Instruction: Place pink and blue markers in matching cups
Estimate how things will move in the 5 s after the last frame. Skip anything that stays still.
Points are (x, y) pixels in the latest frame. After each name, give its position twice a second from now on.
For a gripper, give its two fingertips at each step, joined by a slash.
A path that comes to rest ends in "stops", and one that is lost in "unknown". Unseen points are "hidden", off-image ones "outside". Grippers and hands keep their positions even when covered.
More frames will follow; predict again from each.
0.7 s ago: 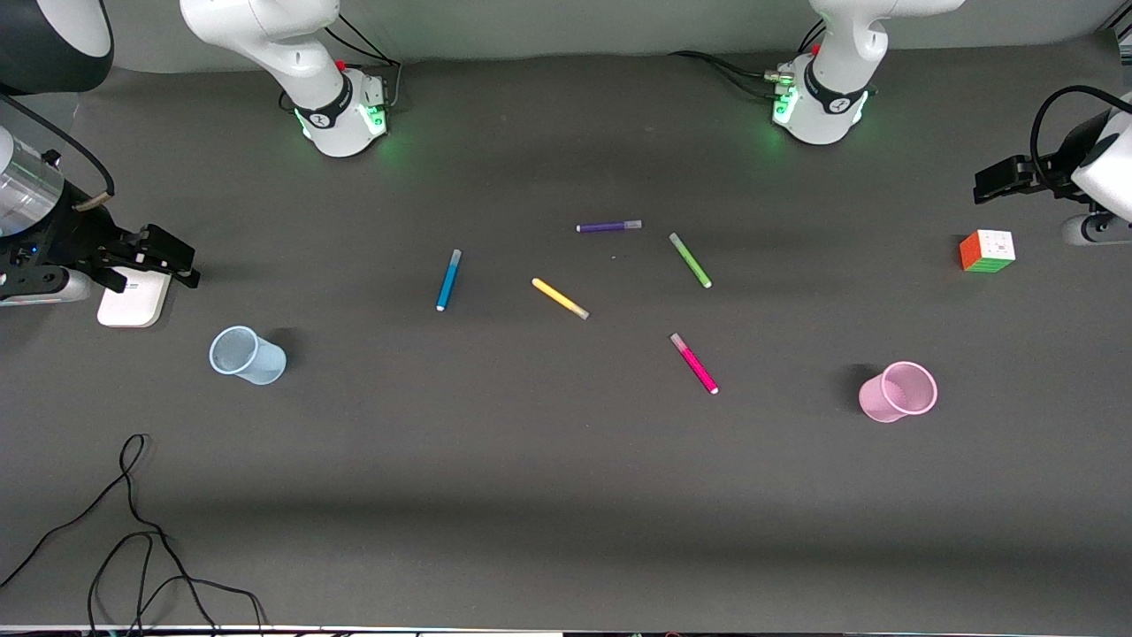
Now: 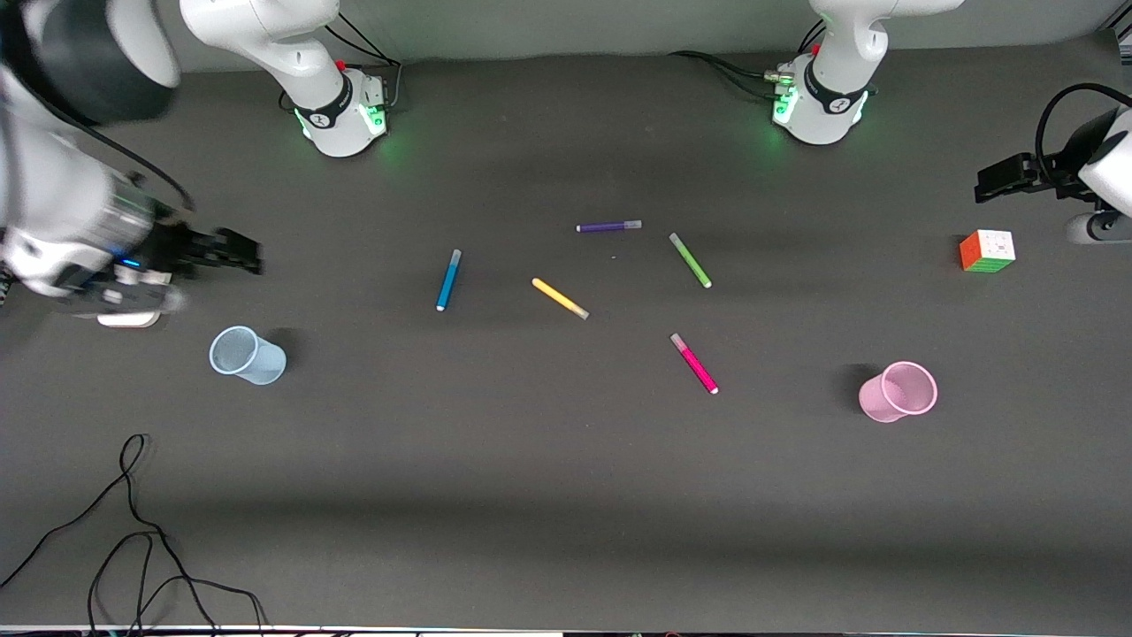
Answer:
blue marker: (449, 280) (449, 280) (449, 280) (449, 280) (449, 280) (438, 280) (300, 320) (200, 351) (211, 357) (229, 357) (234, 357)
pink marker: (695, 363) (695, 363) (695, 363) (695, 363) (695, 363) (695, 363) hidden hidden (773, 331) (888, 329) (910, 350)
robot's left gripper: (980, 196)/(1054, 192) (930, 222)/(1003, 223) (847, 293)/(910, 297) (761, 341)/(812, 327) (693, 349)/(736, 327) (679, 365)/(715, 341) (674, 359)/(698, 343) (682, 354)/(688, 350) (747, 327)/(755, 321) (886, 316)/(894, 311) (907, 343)/(912, 337)
robot's right gripper: (199, 273)/(260, 268) (347, 287)/(397, 290) (407, 297)/(449, 306) (416, 292)/(454, 301) (435, 293)/(446, 295) (430, 292)/(441, 294) (301, 329)/(315, 331) (184, 374)/(200, 373) (203, 375)/(218, 373) (208, 369)/(233, 366) (177, 364)/(233, 356)

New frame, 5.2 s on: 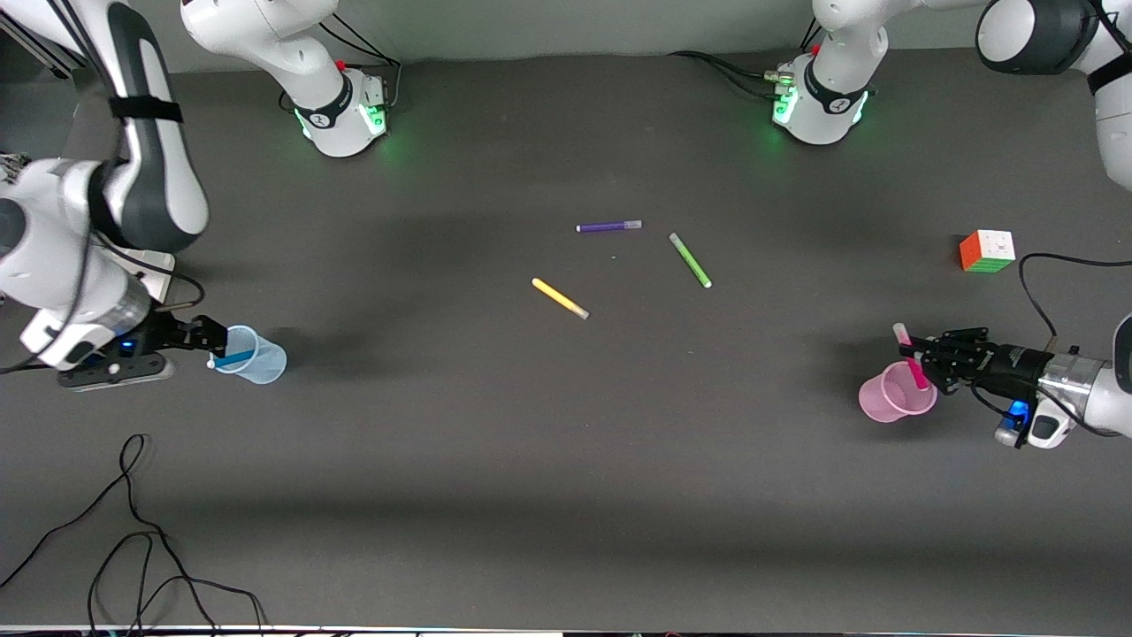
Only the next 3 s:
pink marker: (911, 357) (904, 370) (900, 385) stops
robot's left gripper: (902, 347)/(907, 341) (895, 361)/(900, 355) (895, 372)/(915, 350) (923, 339)/(976, 319) (922, 259)/(987, 244) (953, 244)/(1029, 237) (933, 248)/(1008, 243)
robot's right gripper: (162, 363)/(220, 354) (145, 343)/(209, 331) (120, 274)/(192, 259) stops

